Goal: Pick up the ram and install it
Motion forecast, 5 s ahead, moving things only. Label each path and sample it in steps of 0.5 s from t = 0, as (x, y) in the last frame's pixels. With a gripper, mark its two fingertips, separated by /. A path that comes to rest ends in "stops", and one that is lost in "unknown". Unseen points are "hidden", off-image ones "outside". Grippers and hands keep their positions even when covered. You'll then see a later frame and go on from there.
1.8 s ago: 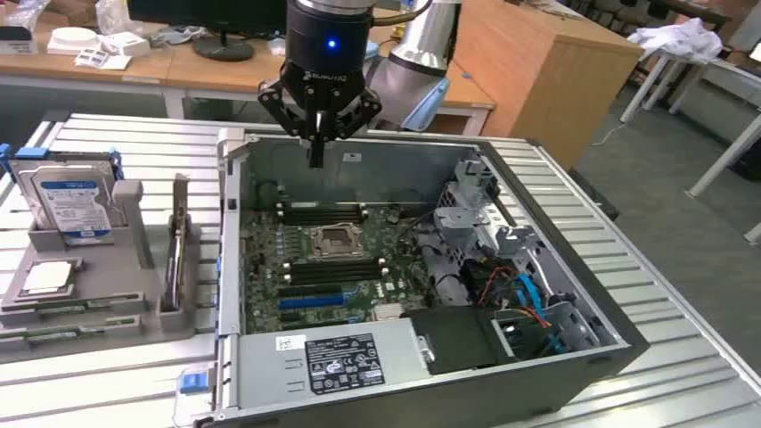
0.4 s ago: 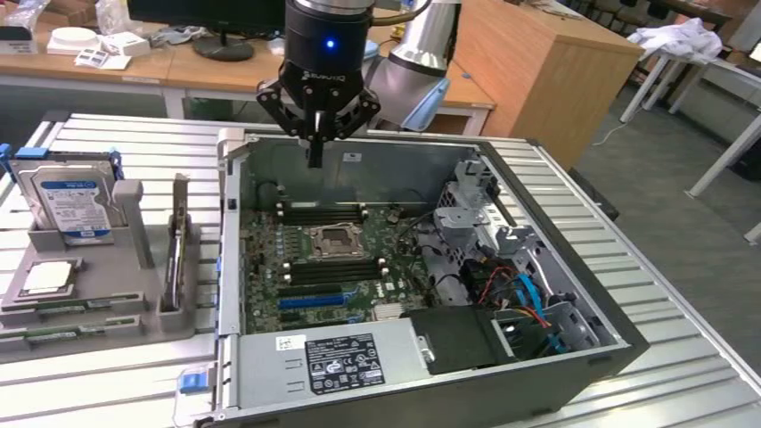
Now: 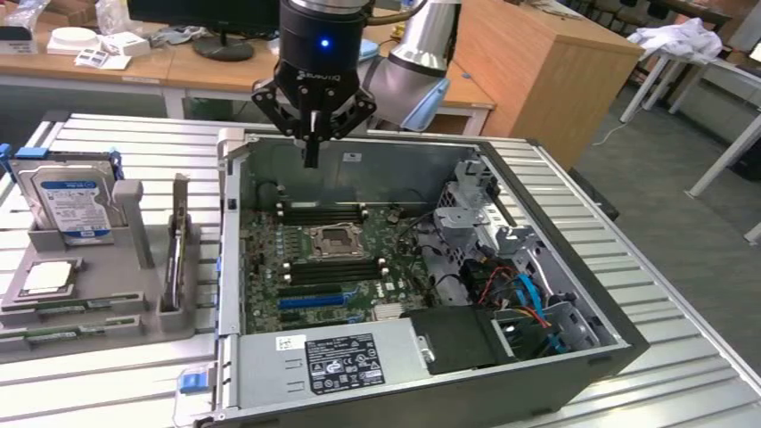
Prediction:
black two-finger robot gripper: (307, 166)/(314, 166) (298, 166)/(305, 166) (288, 166)/(295, 166) (276, 166)/(283, 166) (260, 166)/(267, 166) (244, 165)/(251, 165) (226, 165)/(233, 165) (207, 164)/(214, 164) (187, 164)/(194, 164) (167, 164)/(175, 164) (146, 163)/(155, 163)

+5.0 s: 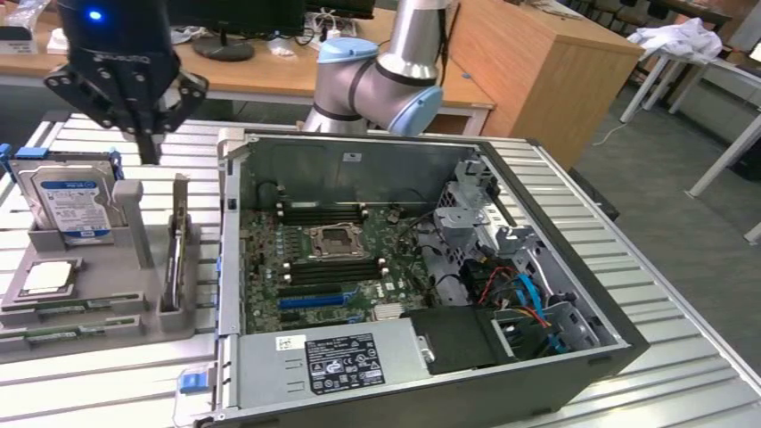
black two-finger robot gripper: (146, 163)/(155, 163) (125, 163)/(133, 163) (103, 163)/(112, 163) (82, 163)/(90, 163) (69, 162)/(77, 162) (56, 162)/(65, 162) (50, 163)/(58, 163) (48, 166)/(56, 166) stops

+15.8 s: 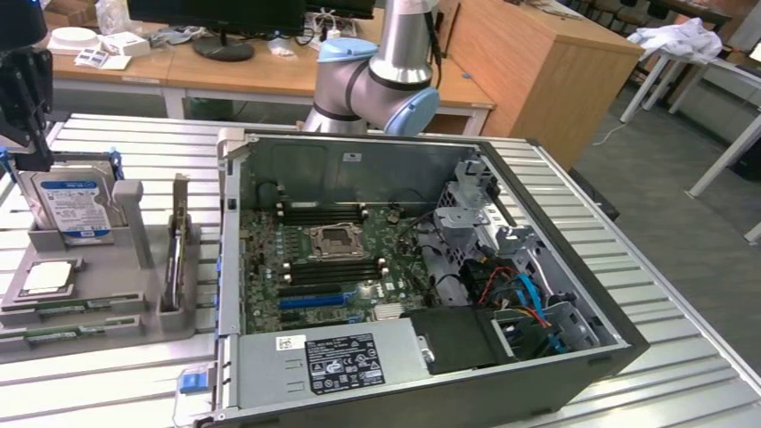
black two-finger robot gripper: (33, 170)/(37, 166) (33, 170)/(37, 166) (33, 171)/(37, 168) (33, 174)/(37, 170) (35, 179)/(38, 175) (37, 184)/(40, 181) (39, 191)/(43, 188) (42, 198)/(46, 195) (45, 205)/(49, 202) (49, 212)/(51, 209) (52, 219)/(54, 215)

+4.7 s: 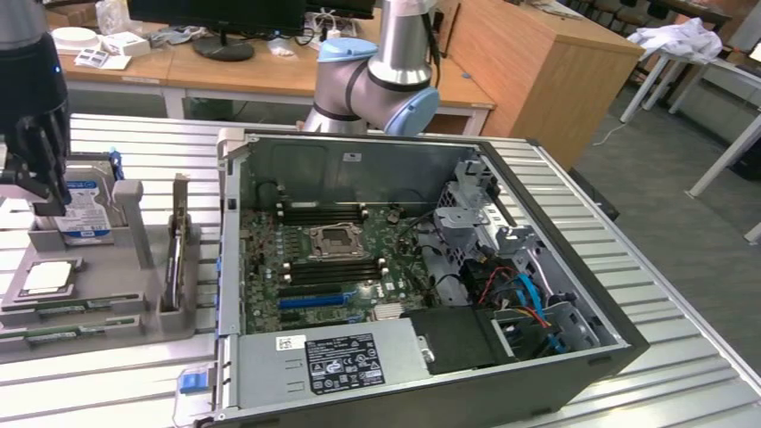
black two-finger robot gripper: (50, 215)/(52, 212) (53, 221)/(55, 218) (56, 228)/(58, 224) (58, 234)/(61, 231) (61, 240)/(64, 237) (63, 246)/(66, 242) (65, 249)/(67, 245) (63, 255)/(65, 251) (60, 262)/(62, 259) (55, 272)/(58, 268) (51, 281)/(53, 278)

